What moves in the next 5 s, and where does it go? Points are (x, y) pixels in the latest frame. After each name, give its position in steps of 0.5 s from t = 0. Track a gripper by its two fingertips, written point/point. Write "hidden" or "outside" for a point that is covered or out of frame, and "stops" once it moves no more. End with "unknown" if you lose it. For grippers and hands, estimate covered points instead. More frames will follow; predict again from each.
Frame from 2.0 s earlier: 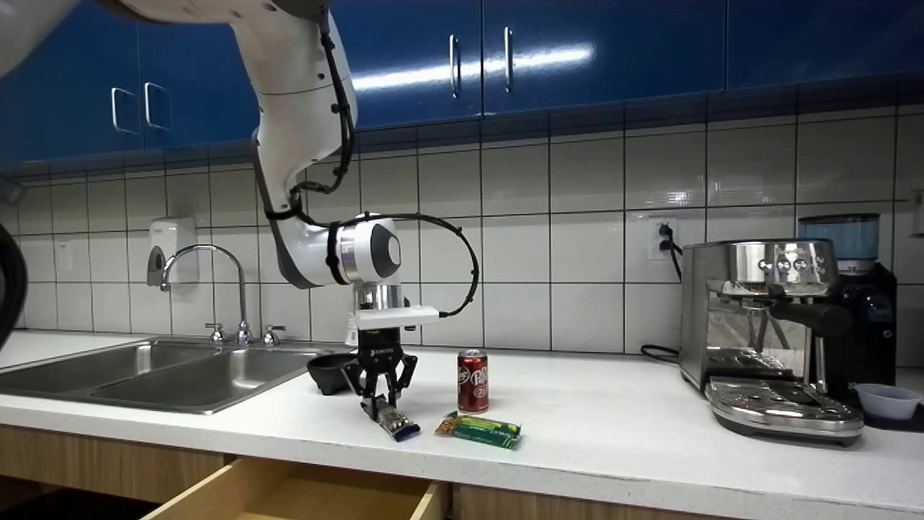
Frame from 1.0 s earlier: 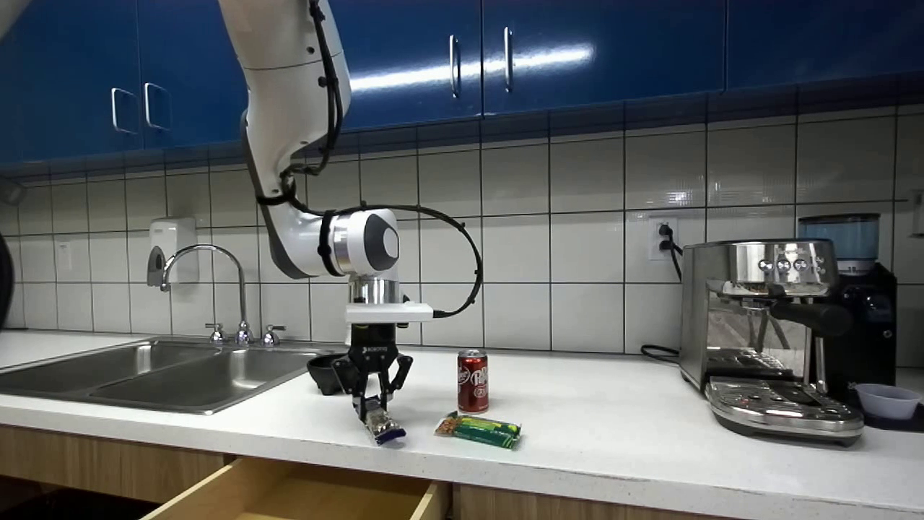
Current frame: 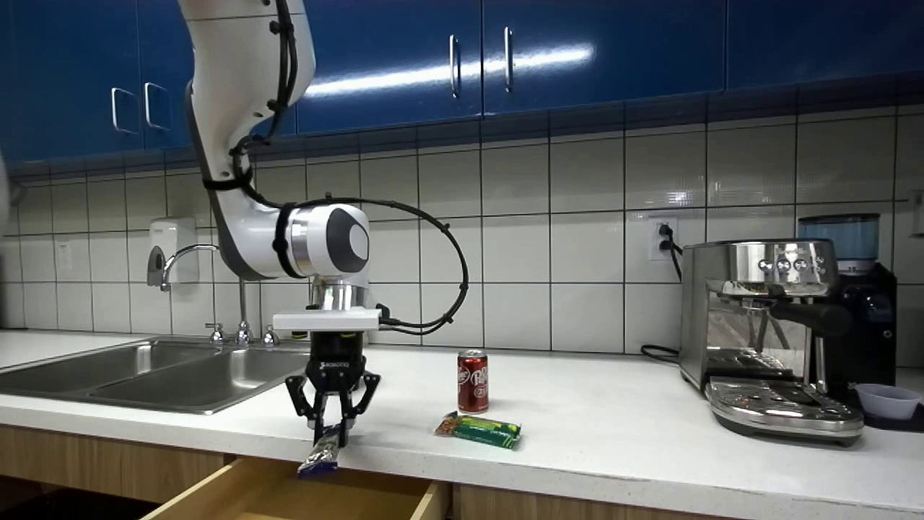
blue and silver snack bar: (323, 452) (305, 468) (287, 483) hidden hidden hidden hidden hidden hidden hidden hidden
gripper: (343, 446)/(321, 447) (321, 471)/(298, 472) (311, 482)/(289, 482) (312, 486)/(291, 485) (327, 482)/(285, 480) (344, 459)/(287, 457) (369, 431)/(314, 430) (407, 420)/(349, 420) (437, 412)/(378, 411) (453, 408)/(400, 404) (464, 420)/(424, 410)

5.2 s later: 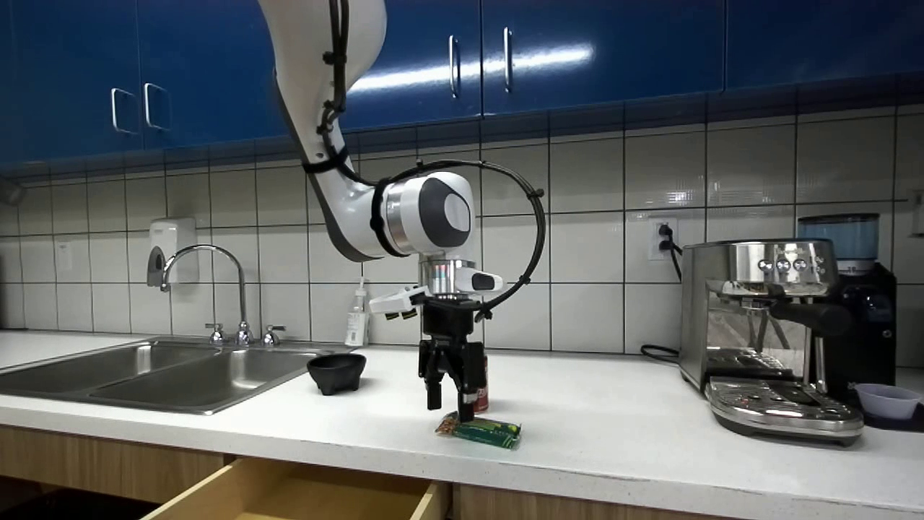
green granola bar: (479, 430) (479, 430) (479, 430) (479, 430) (479, 430) (479, 430) (478, 431) (463, 430) (414, 424) (352, 431) (313, 457)
gripper: (468, 422)/(435, 411) (476, 425)/(456, 413) (479, 425)/(465, 411) (483, 431)/(471, 417) (487, 436)/(476, 420) (489, 437)/(479, 422) (488, 442)/(482, 432) (479, 441)/(475, 433) (427, 431)/(422, 423) (363, 437)/(356, 430) (327, 468)/(318, 462)

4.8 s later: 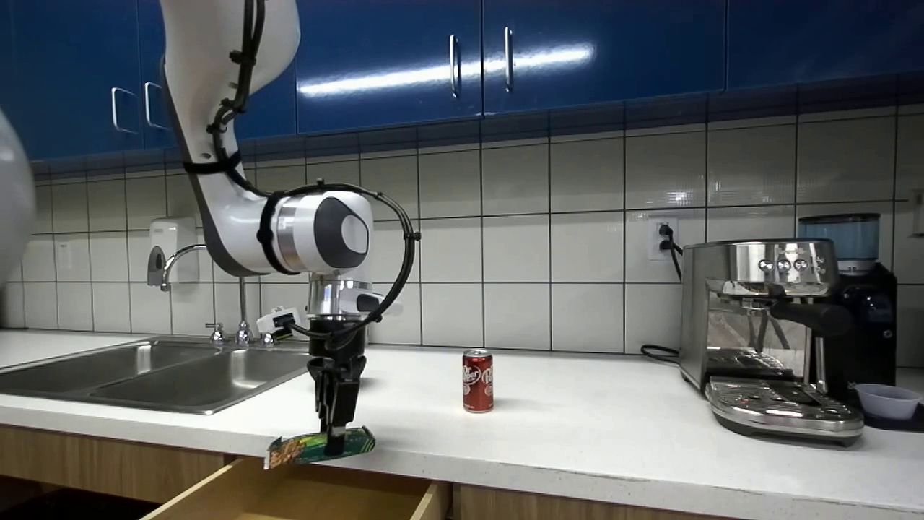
green granola bar: (319, 446) (303, 474) hidden hidden hidden hidden hidden hidden hidden hidden hidden
gripper: (337, 454)/(328, 447) (323, 483)/(312, 477) (329, 479)/(306, 467) (333, 464)/(309, 452) (332, 460)/(303, 450) (315, 479)/(270, 471) (293, 517)/(237, 510) outside outside outside outside

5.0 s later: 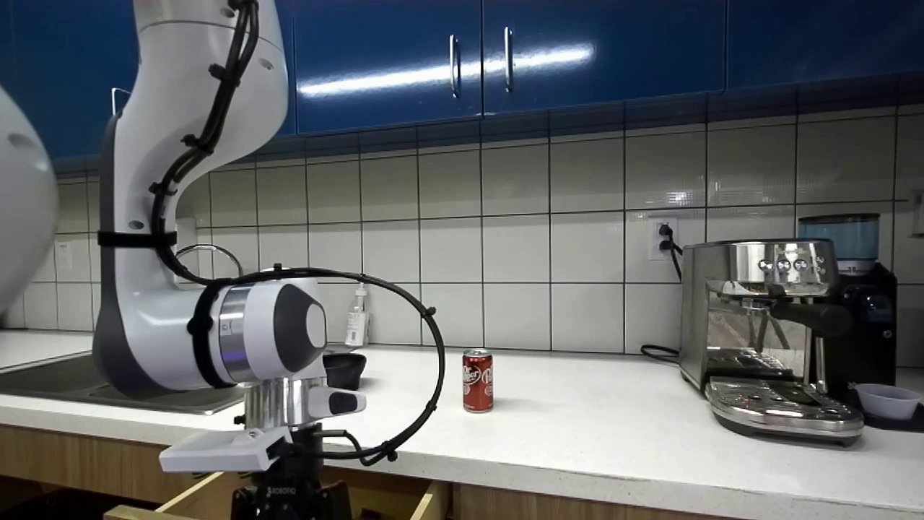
wooden drawer: (308, 500) (310, 500) (312, 499) (316, 498) (318, 498) (322, 497) (328, 496) (332, 495) stops
gripper: outside outside outside outside outside (383, 518)/(328, 516) (390, 507)/(338, 505) (398, 497)/(347, 494) (397, 499)/(347, 495) (396, 491)/(346, 486) (398, 461)/(348, 456)

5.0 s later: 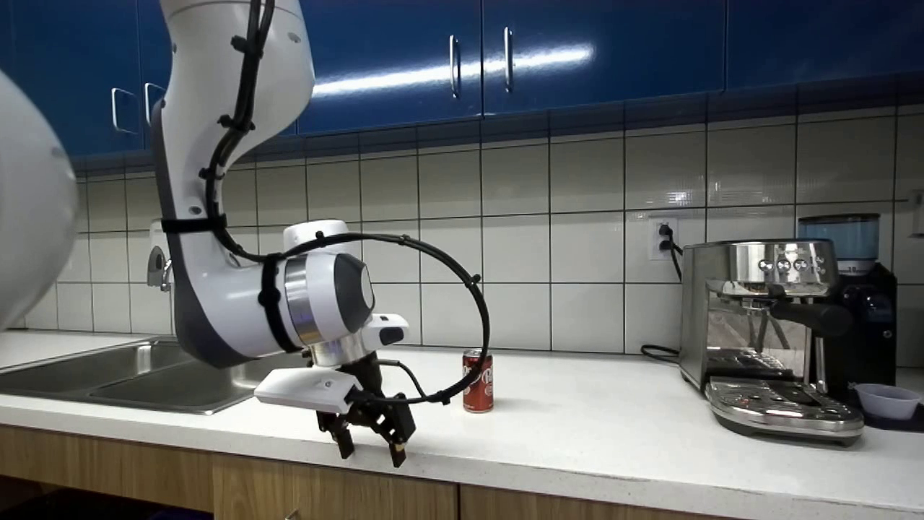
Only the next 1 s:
gripper: (398, 461)/(348, 456) (386, 390)/(340, 382) (382, 343)/(337, 335)

